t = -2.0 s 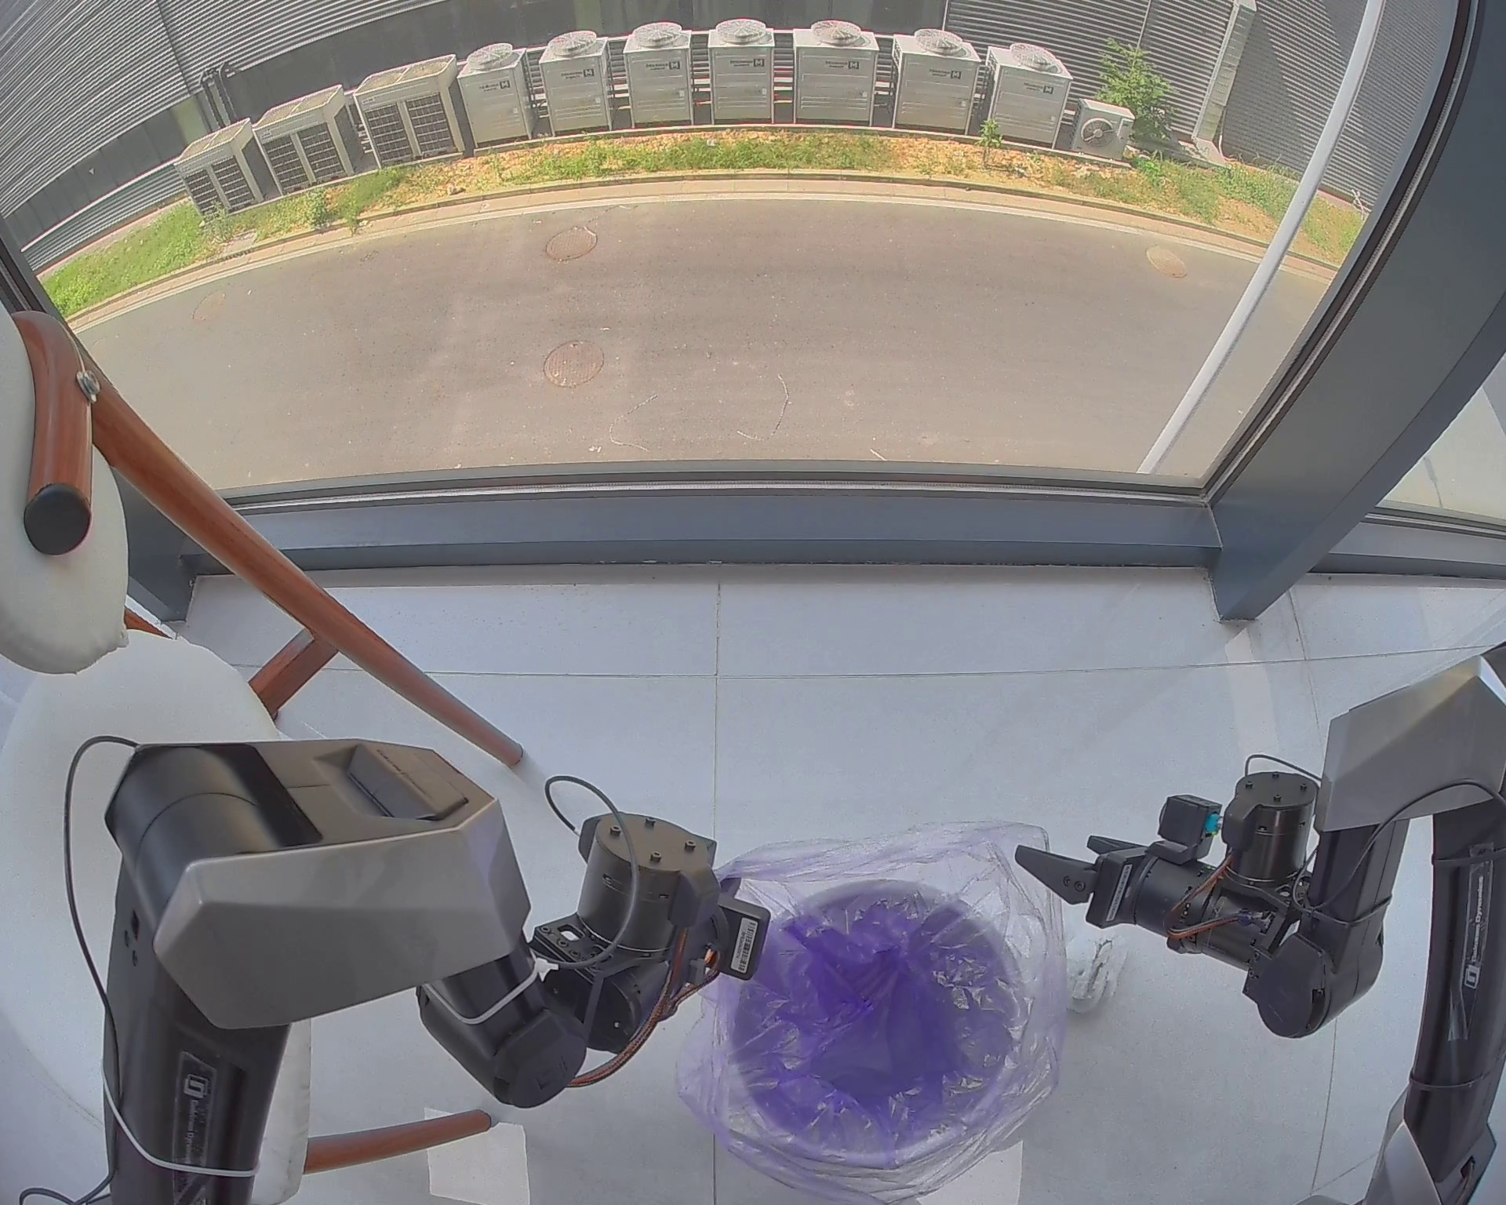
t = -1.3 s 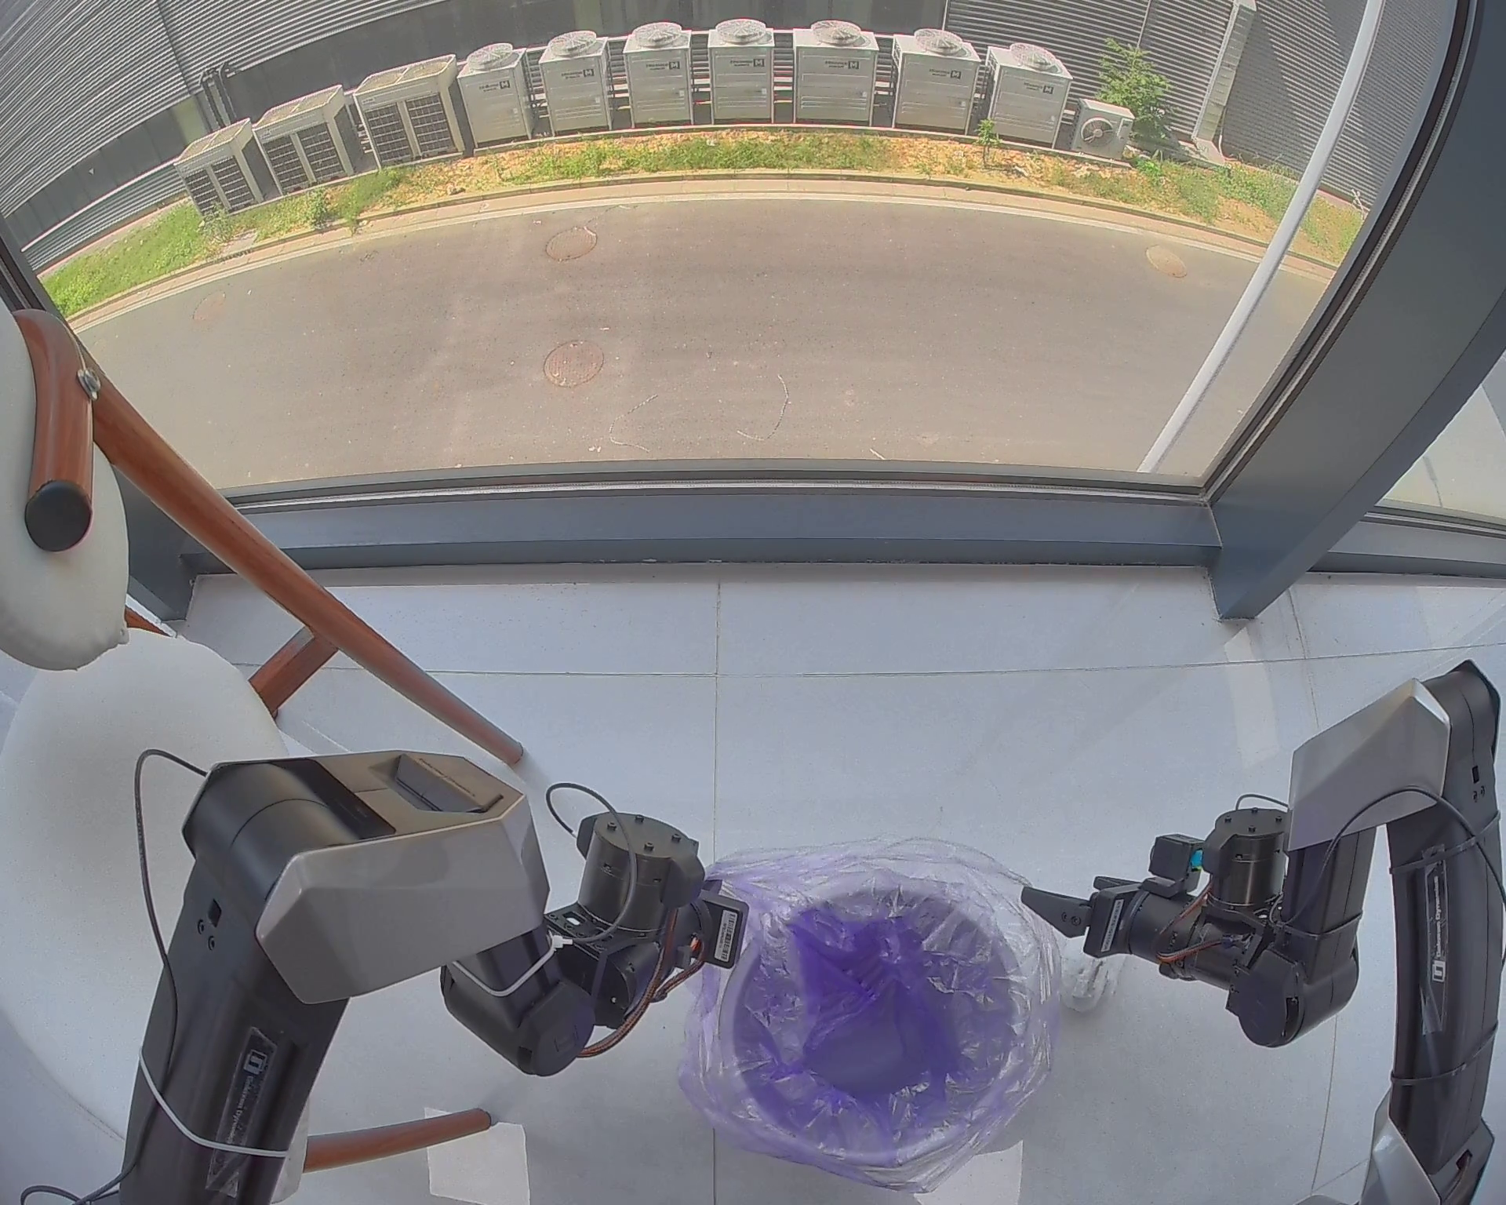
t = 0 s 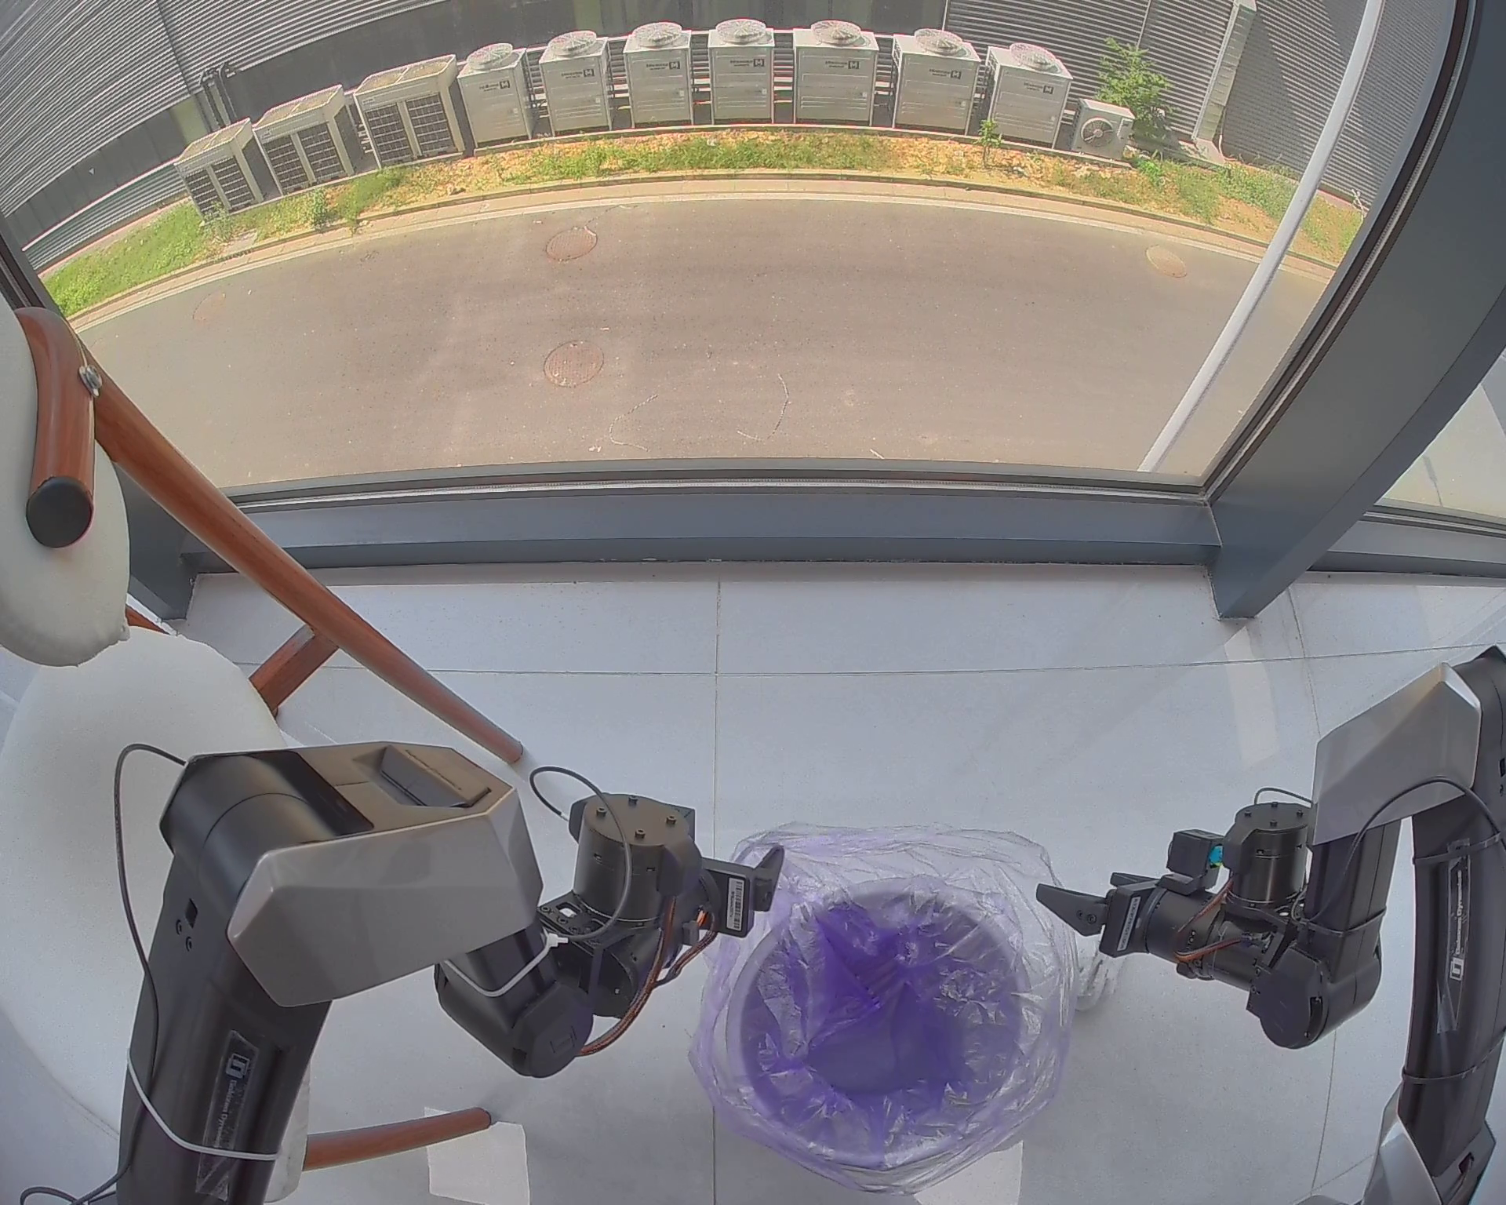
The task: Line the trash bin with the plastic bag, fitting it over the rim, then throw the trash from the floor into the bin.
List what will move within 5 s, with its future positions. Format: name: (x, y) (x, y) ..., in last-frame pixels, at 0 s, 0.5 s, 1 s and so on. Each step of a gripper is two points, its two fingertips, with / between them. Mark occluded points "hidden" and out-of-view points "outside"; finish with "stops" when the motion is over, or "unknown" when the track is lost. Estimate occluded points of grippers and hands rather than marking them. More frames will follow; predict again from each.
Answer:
purple plastic bag: (882, 1003) (882, 1003) (882, 1003) (882, 1003) (883, 995) (885, 941) (884, 854) (882, 840) (880, 838) (877, 842) (873, 848)
crumpled white trash: (1089, 963) (1089, 963) (1089, 963) (1089, 963) (1089, 956) (1088, 919) (1082, 864) stops
white chair with wooden legs: (160, 777) (160, 777) (160, 777) (160, 777) (161, 762) (169, 677) (187, 569) (191, 555) stops
robot's left gripper: (669, 830)/(772, 851) (623, 823)/(742, 847) (573, 764)/(720, 799) (712, 609)/(817, 476) (824, 654)/(931, 481) (804, 834)/(942, 736) (657, 839)/(782, 803) (669, 858)/(782, 826) (657, 850)/(762, 816) (624, 823)/(723, 783) (673, 836)/(687, 832)
robot's right gripper: (1044, 896)/(1116, 886) (1057, 895)/(1129, 885) (1095, 868)/(1164, 855) (1132, 852)/(1198, 835) (1146, 842)/(1212, 822) (1127, 862)/(1193, 846) (1078, 846)/(1136, 862) (1036, 843)/(1094, 862) (1047, 818)/(1053, 821) (1049, 823)/(1053, 824) (1042, 842)/(1046, 843)

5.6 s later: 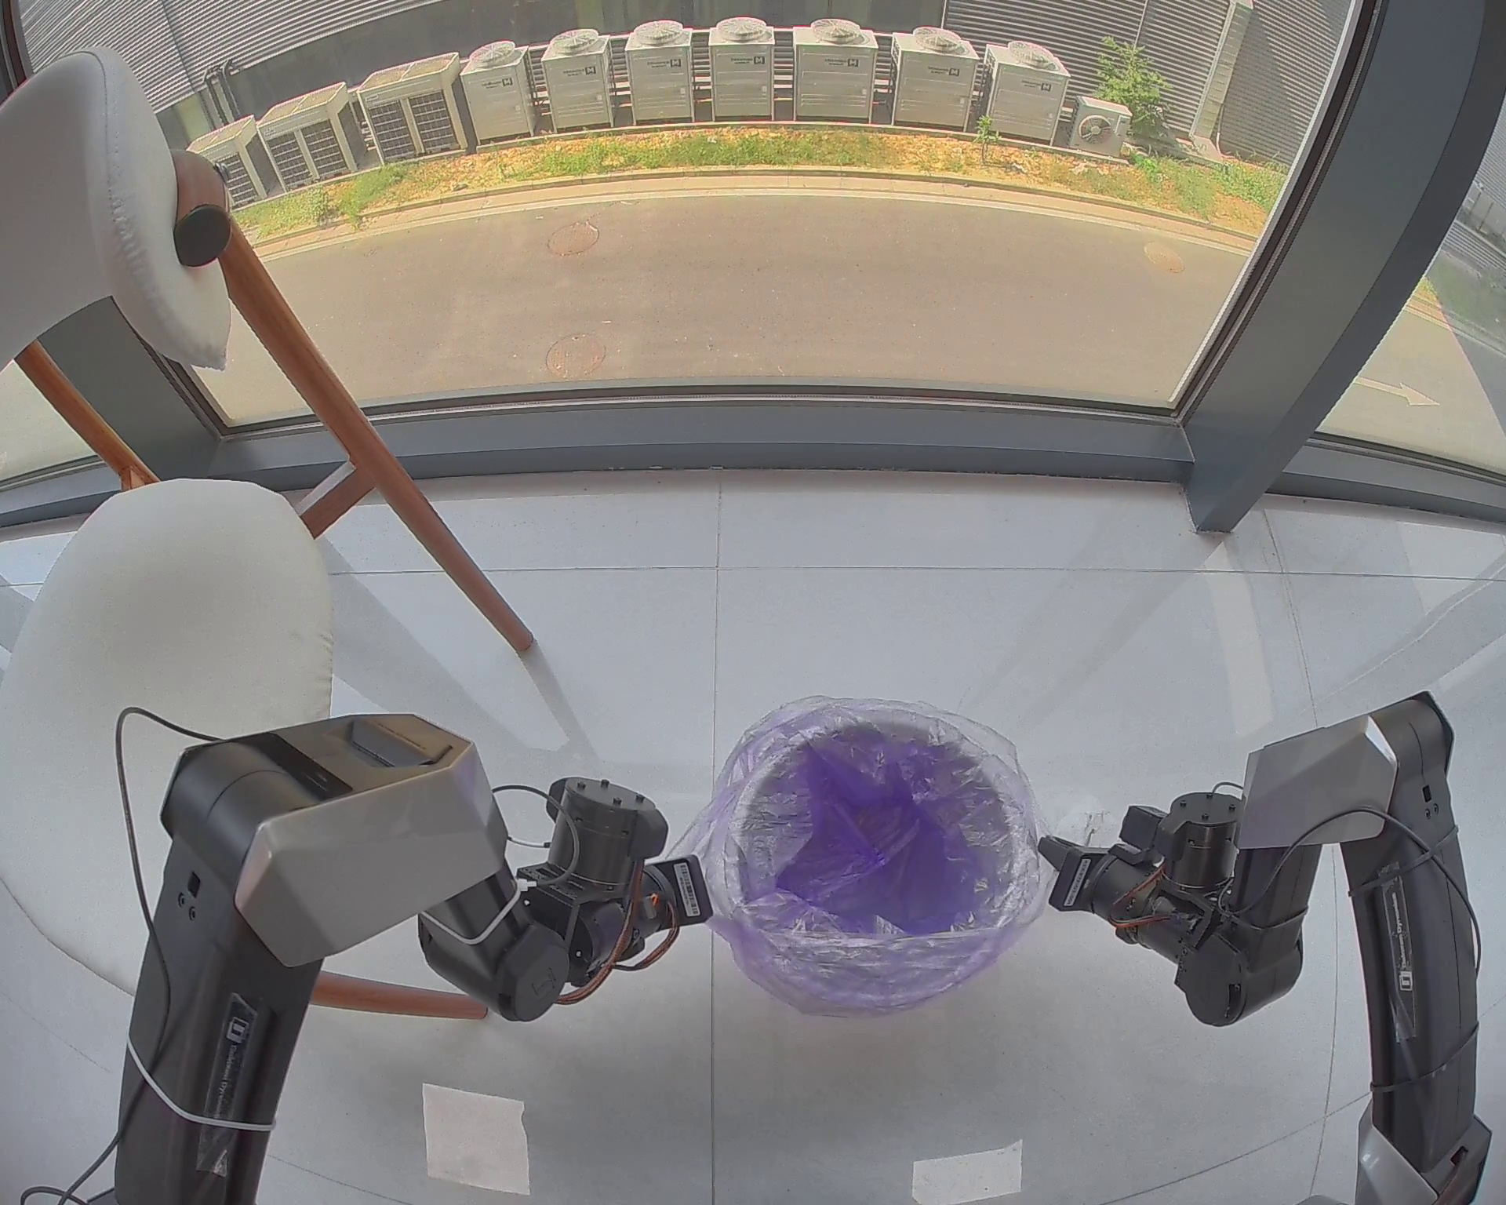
purple plastic bag: (868, 854) (871, 871) (868, 873) (867, 873) (867, 873) (866, 873) (866, 873) (866, 873) (863, 875) (859, 864) (858, 808)
crumpled white trash: (1080, 852) (1080, 852) (1080, 852) (1080, 852) (1080, 852) (1080, 852) (1080, 852) (1080, 852) (1080, 852) (1080, 843) (1079, 796)
white chair with wooden legs: (191, 555) (191, 555) (191, 555) (191, 555) (191, 555) (191, 555) (191, 555) (191, 555) (191, 555) (193, 545) (204, 492)
robot's left gripper: (676, 875)/(681, 874) (678, 916)/(683, 916) (666, 907)/(686, 908) (597, 870)/(704, 875) (472, 786)/(589, 782) (350, 713)/(456, 713) (272, 741)/(376, 778) (259, 738)/(362, 771) (263, 741)/(367, 774) (249, 754)/(349, 781) (230, 762)/(330, 783)
robot's right gripper: (1045, 848)/(1049, 849) (1047, 868)/(1051, 867) (1042, 876)/(1050, 875) (1049, 842)/(1119, 845) (1103, 780)/(1165, 795) (1000, 854)/(1060, 782) (894, 981)/(941, 886) (865, 1013)/(909, 918) (859, 1030)/(887, 966) (874, 996)/(877, 990) (876, 978)/(878, 972)

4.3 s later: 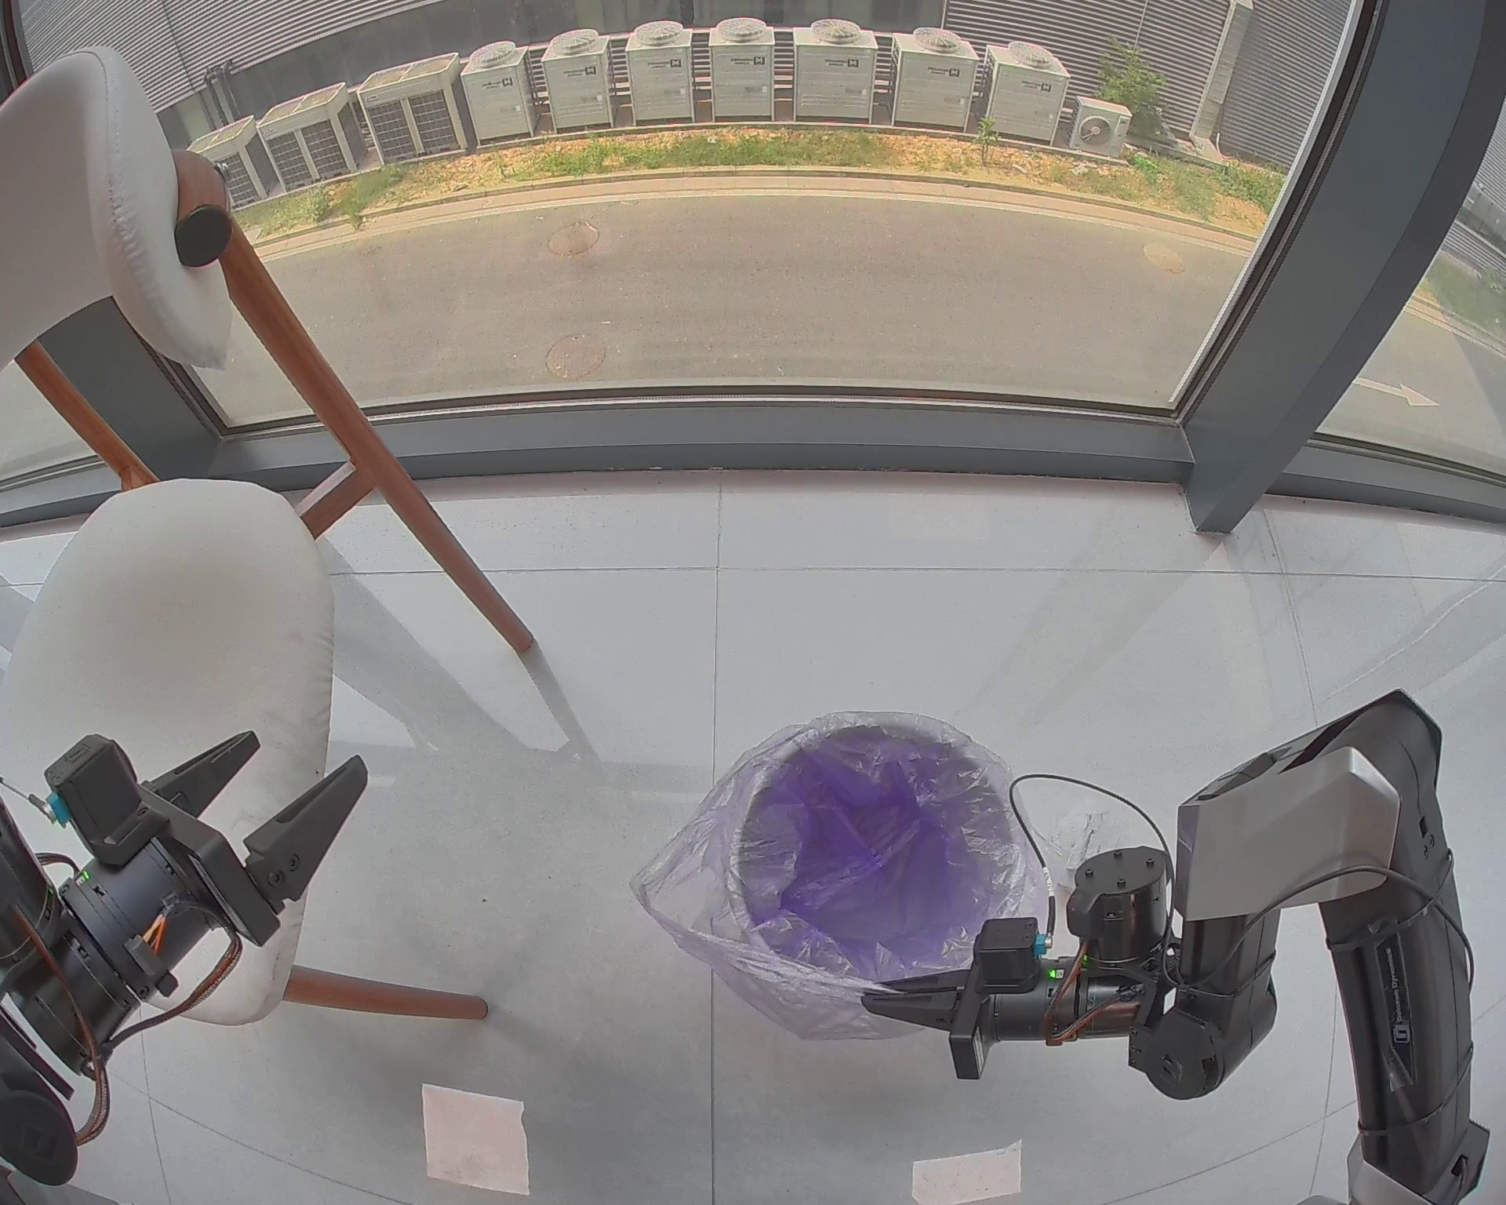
purple plastic bag: (861, 876) (857, 837) (859, 779) stops
crumpled white trash: (1080, 852) (1080, 821) (1078, 772) stops
white chair with wooden legs: (191, 555) (198, 520) (209, 464) stops
robot's left gripper: (253, 739)/(355, 769) (247, 770)/(347, 797) (225, 762)/(326, 787) (228, 767)/(331, 794) (233, 772)/(337, 803) (235, 778)/(341, 816) (340, 830)/(445, 894) (515, 856)/(611, 846) (612, 821)/(701, 793) (674, 790)/(685, 786) (680, 792)/(684, 790)
robot's right gripper: (872, 1004)/(875, 998) (876, 986)/(879, 980) (879, 969)/(882, 963) (877, 977)/(880, 973) (883, 963)/(888, 959) (844, 960)/(917, 911) (909, 1069)/(973, 996) (1065, 894)/(1122, 904) (1096, 776)/(1154, 808) (1070, 781)/(1129, 811) (1037, 773)/(1090, 804)

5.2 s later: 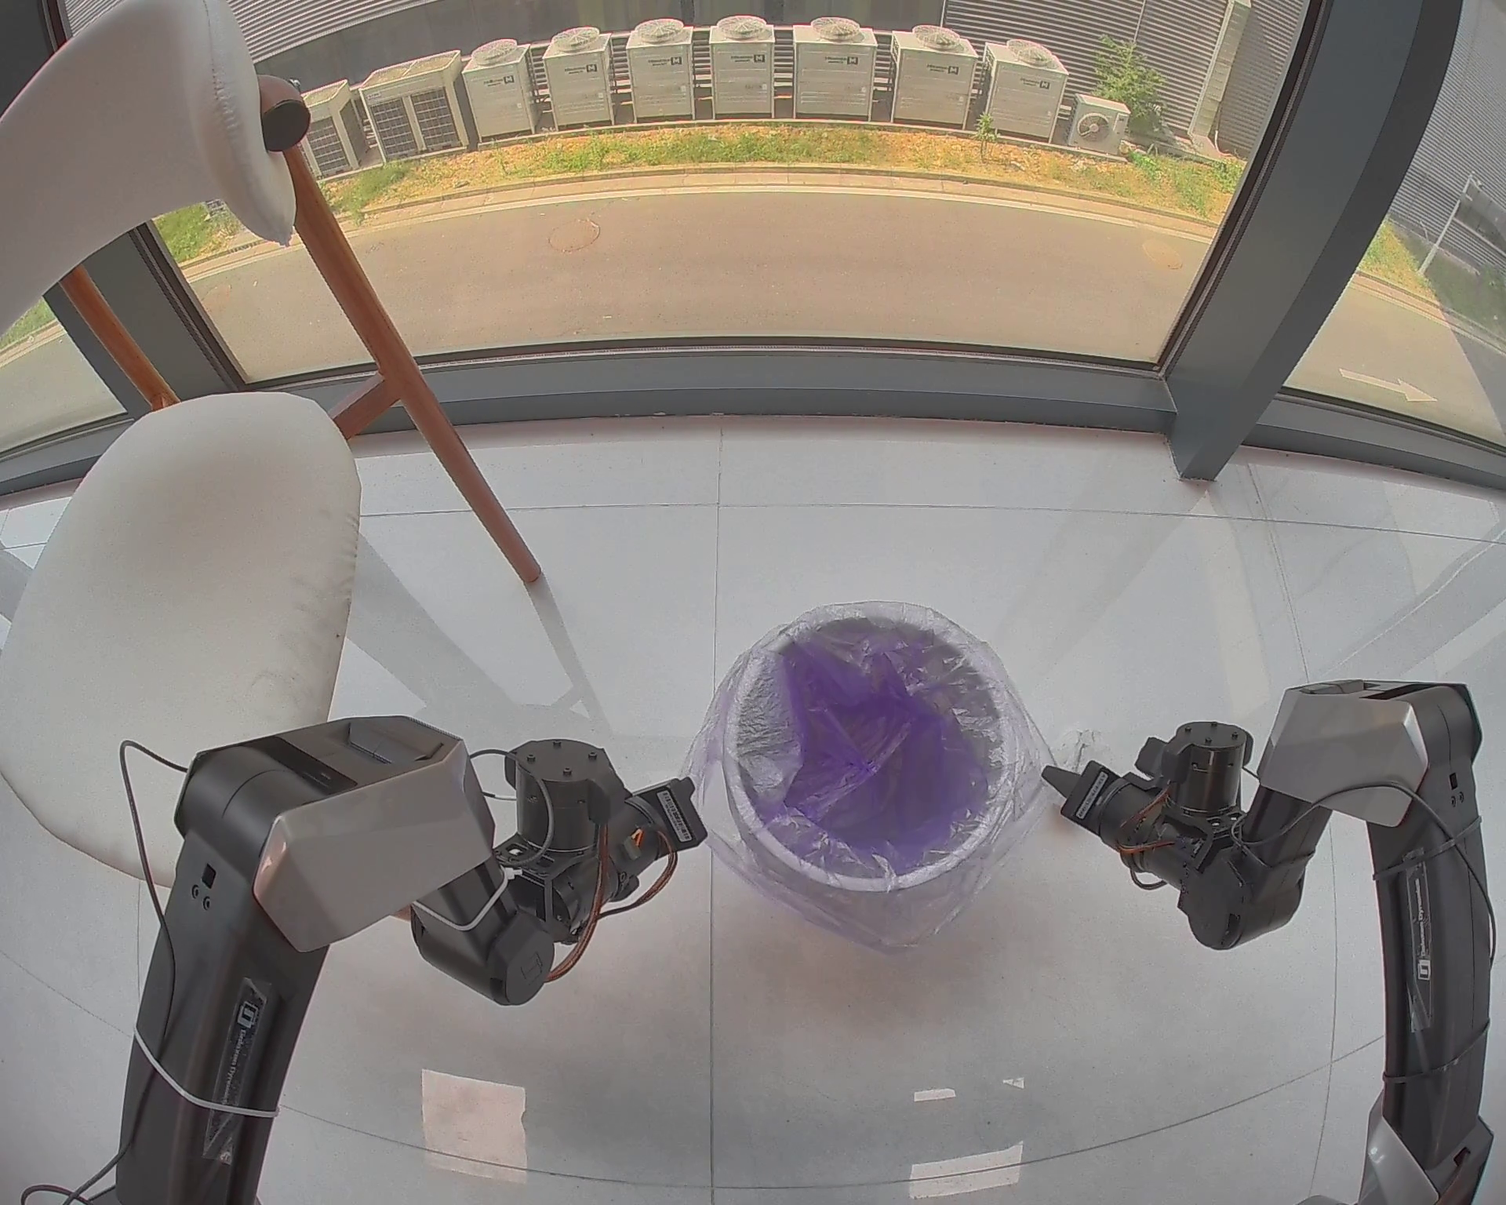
purple plastic bag: (868, 772) (868, 769) (867, 765) (865, 763) (864, 763) (864, 763) (864, 763) (864, 763) (864, 794) (864, 836) (864, 821)
crumpled white trash: (1078, 772) (1078, 772) (1078, 772) (1078, 772) (1078, 772) (1078, 772) (1078, 772) (1078, 772) (1079, 796) (1080, 828) (1075, 818)
white chair with wooden legs: (209, 464) (209, 464) (209, 464) (209, 464) (209, 464) (202, 468) (173, 484) (179, 482) (171, 512) (162, 551) (166, 538)
robot's left gripper: (683, 785)/(687, 783) (679, 811)/(683, 810) (679, 808)/(683, 808) (651, 809)/(705, 800) (589, 868)/(686, 856) (451, 835)/(561, 821) (213, 767)/(302, 750) (235, 772)/(321, 785) (214, 696)/(294, 717) (195, 712)/(274, 722) (168, 699)/(251, 712)
robot's right gripper: (1049, 776)/(1063, 785) (1045, 787)/(1049, 789) (1048, 788)/(1052, 790) (1026, 771)/(1076, 797) (1046, 776)/(1110, 813) (1114, 810)/(1178, 848) (1174, 804)/(1237, 837) (1166, 774)/(1238, 799) (1115, 787)/(1191, 796) (1080, 805)/(1155, 814) (1057, 773)/(1131, 783)

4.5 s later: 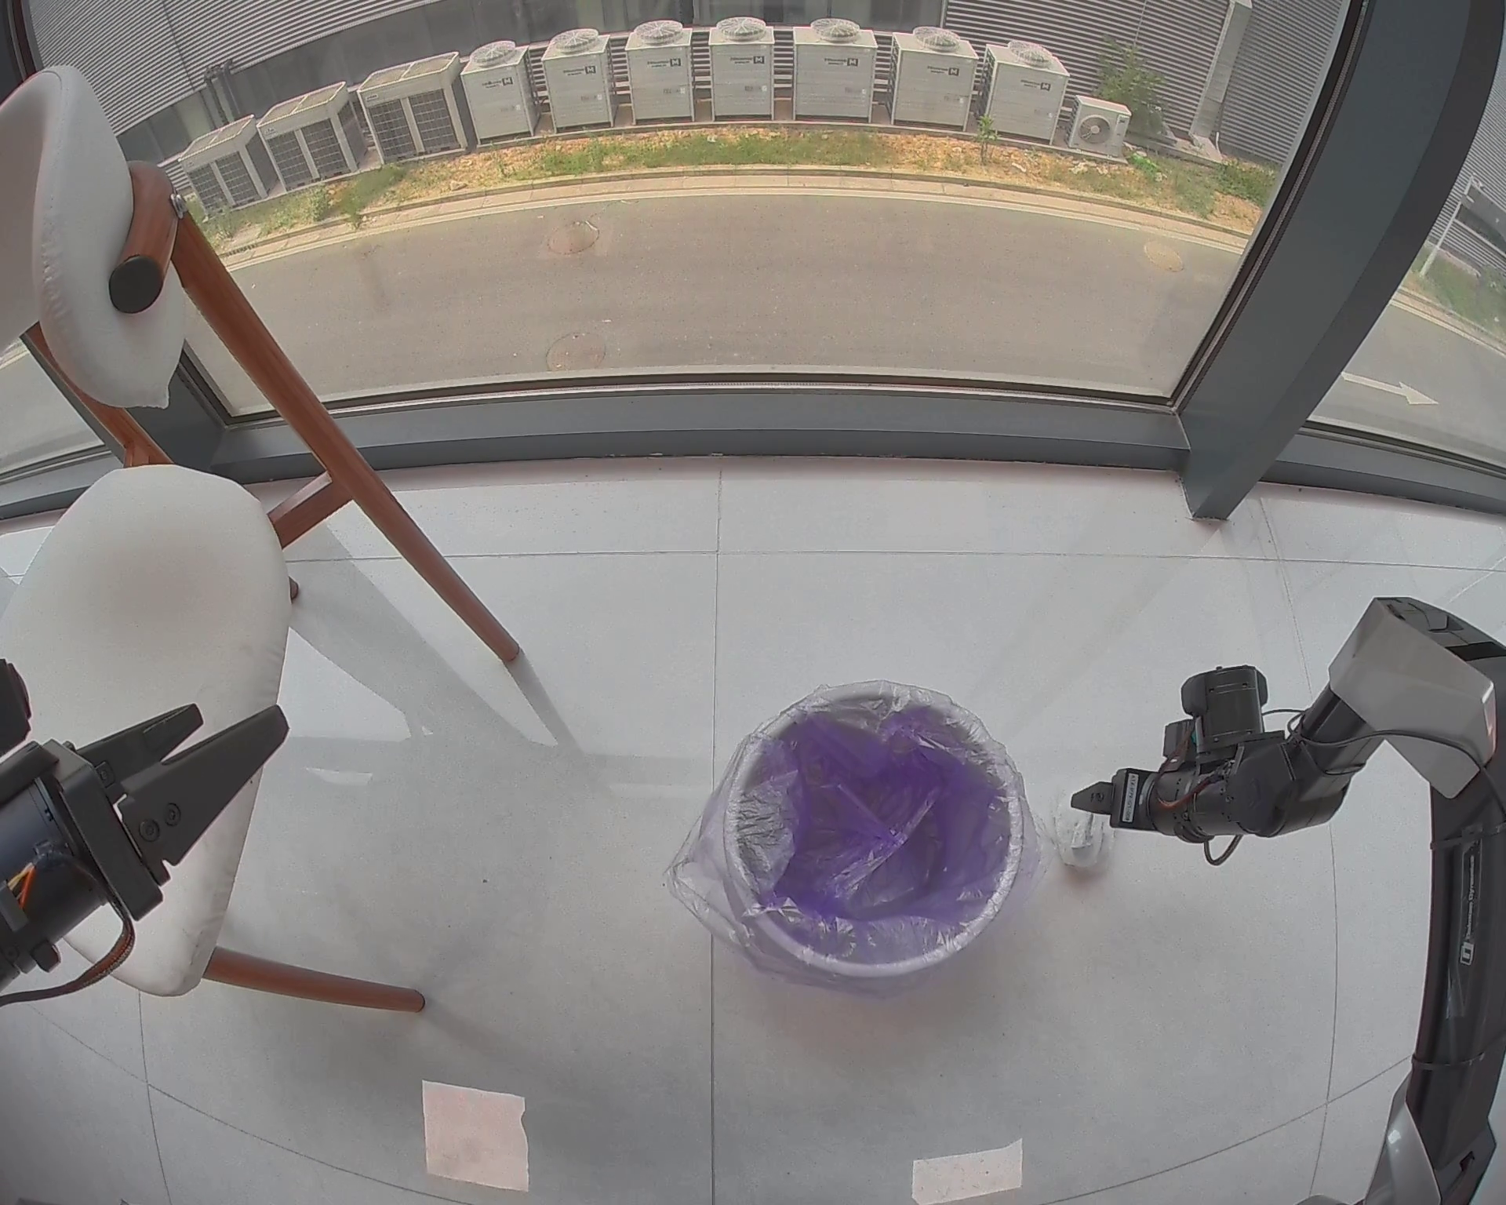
crumpled white trash: (1080, 828) (1075, 818) (1071, 807) (1110, 753) (1153, 697) (1047, 724) (941, 752) (885, 774) (863, 793) (850, 805) (850, 805)
robot's left gripper: (195, 712)/(274, 722) (168, 699)/(251, 712) (137, 663)/(220, 657) (74, 613)/(146, 595) (14, 641)/(82, 630) outside/(24, 676) outside/(27, 709) outside/(60, 753) outside/(54, 754) outside/(52, 874) (24, 982)/(113, 1022)
robot's right gripper: (1080, 805)/(1155, 814) (1057, 773)/(1131, 783) (1071, 793)/(1079, 794) (1152, 713)/(1159, 715) (1164, 693)/(1171, 692) (1003, 760)/(1010, 752) (924, 775)/(930, 768) (881, 790)/(931, 741) (914, 692)/(992, 628) (1183, 593)/(1255, 540) (1389, 796)/(1447, 712)

